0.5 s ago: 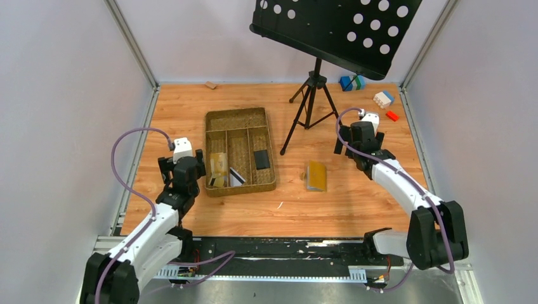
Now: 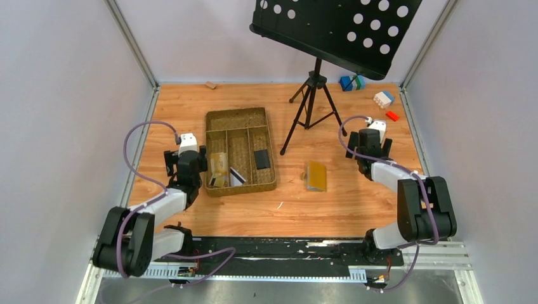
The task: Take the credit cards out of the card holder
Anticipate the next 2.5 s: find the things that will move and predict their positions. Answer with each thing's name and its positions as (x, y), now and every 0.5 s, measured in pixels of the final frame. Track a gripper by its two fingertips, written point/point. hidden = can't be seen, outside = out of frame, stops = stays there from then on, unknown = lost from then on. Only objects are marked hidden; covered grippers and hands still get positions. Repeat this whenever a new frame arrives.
robot's left gripper: (172, 163)/(196, 158) (177, 148)/(201, 146) (180, 147)/(203, 145) (180, 152)/(204, 150) stops

